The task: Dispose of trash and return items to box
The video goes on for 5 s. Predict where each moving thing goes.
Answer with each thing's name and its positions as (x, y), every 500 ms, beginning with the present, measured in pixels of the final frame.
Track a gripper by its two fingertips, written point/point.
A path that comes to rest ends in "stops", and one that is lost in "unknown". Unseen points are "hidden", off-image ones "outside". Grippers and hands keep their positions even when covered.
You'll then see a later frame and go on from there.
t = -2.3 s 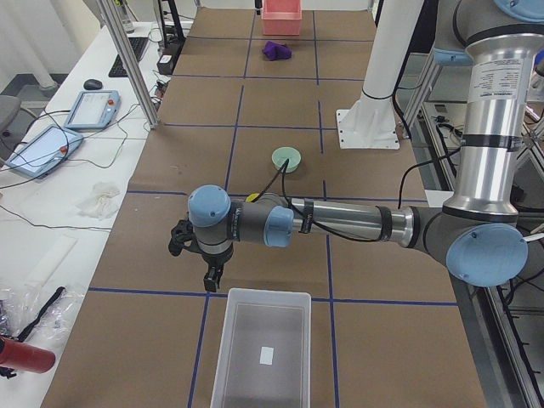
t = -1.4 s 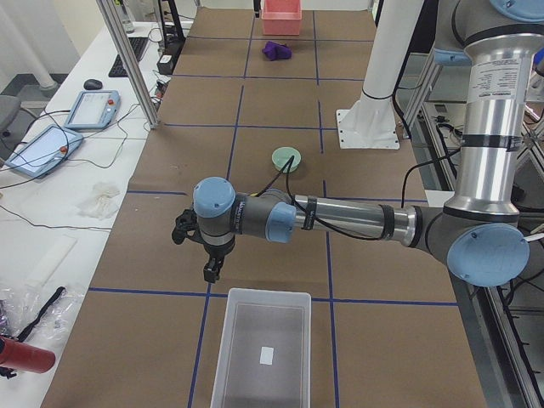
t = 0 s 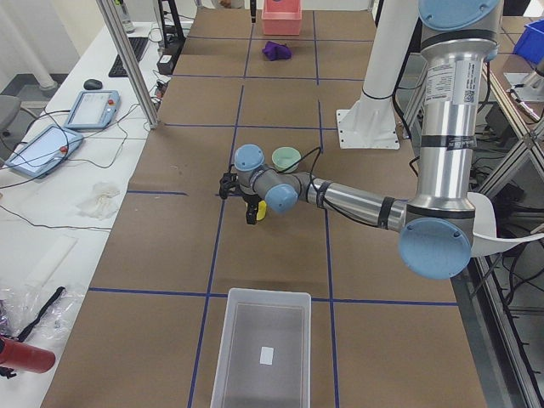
yellow cup: (257, 210) (257, 212) (255, 216) (247, 224) (240, 233) (234, 280) (235, 313) (242, 316) (249, 319) stops
left gripper: (251, 224)/(252, 220) (250, 227)/(252, 223) (247, 231)/(250, 228) (240, 239)/(243, 235) (233, 246)/(235, 243) (226, 298)/(229, 294) (227, 334)/(231, 330) (235, 337)/(237, 333) (242, 340)/(244, 336) (241, 338)/(243, 334) (237, 334)/(242, 331)
right gripper: (253, 23)/(253, 20) (254, 24)/(254, 21) (254, 28)/(254, 25) (254, 37)/(255, 34) (254, 45)/(255, 43) (263, 65)/(264, 63) (269, 72)/(271, 70) (270, 63)/(272, 60) (270, 54)/(272, 50) stops

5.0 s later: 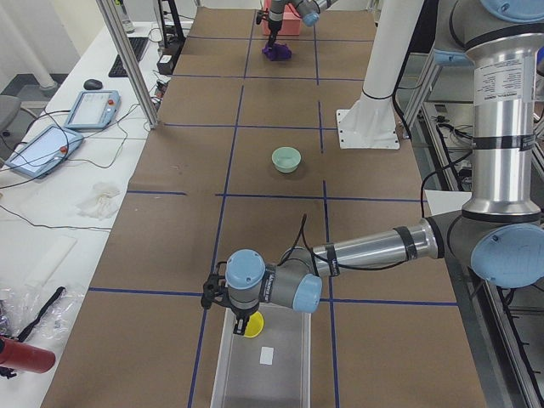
pale green bowl: (286, 159) (286, 159) (286, 159) (286, 159) (286, 159) (287, 159) (288, 158) (280, 163) (260, 175) (241, 186) (252, 247)
purple cloth: (276, 51) (276, 51) (278, 36) (280, 19) (282, 2) (283, 6) (284, 11) stops
left gripper: (237, 334)/(241, 331) (219, 265)/(222, 261) (236, 233)/(238, 229) (255, 204)/(257, 201) (275, 176)/(277, 173) (283, 172)/(284, 168) (289, 170)/(290, 167) (280, 175)/(282, 171) (254, 187)/(256, 184) (228, 200)/(230, 196) (237, 270)/(240, 266)
right gripper: (268, 50)/(269, 48) (272, 49)/(273, 46) outside outside outside outside outside outside outside (263, 9)/(264, 8) (263, 12)/(263, 10)

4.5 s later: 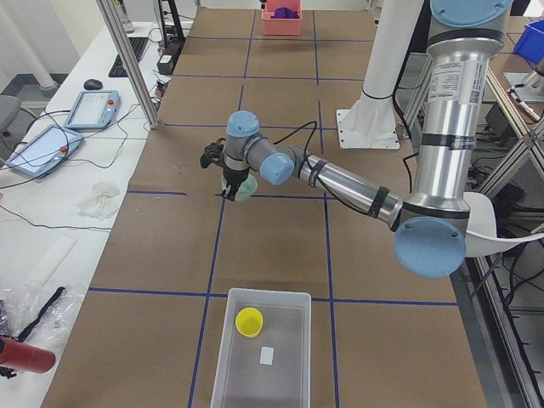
pale green bowl: (241, 186) (252, 247) (263, 307) (271, 354) (271, 363) (270, 372) stops
left gripper: (228, 200)/(230, 196) (237, 270)/(240, 266) (247, 340)/(250, 336) (251, 390)/(255, 386) (245, 386)/(248, 381) (238, 382)/(242, 377) (233, 333)/(237, 328) (231, 247)/(234, 243) (231, 248)/(234, 245) (228, 255)/(232, 251) (224, 262)/(228, 257)

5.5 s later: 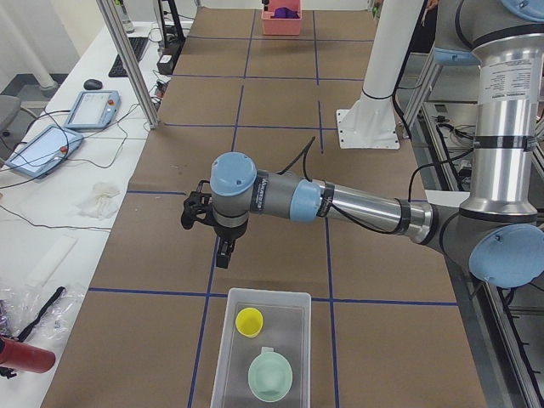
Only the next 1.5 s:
left gripper: (221, 268)/(224, 263) (230, 281)/(232, 276) (232, 283)/(235, 278) (235, 283)/(238, 279)

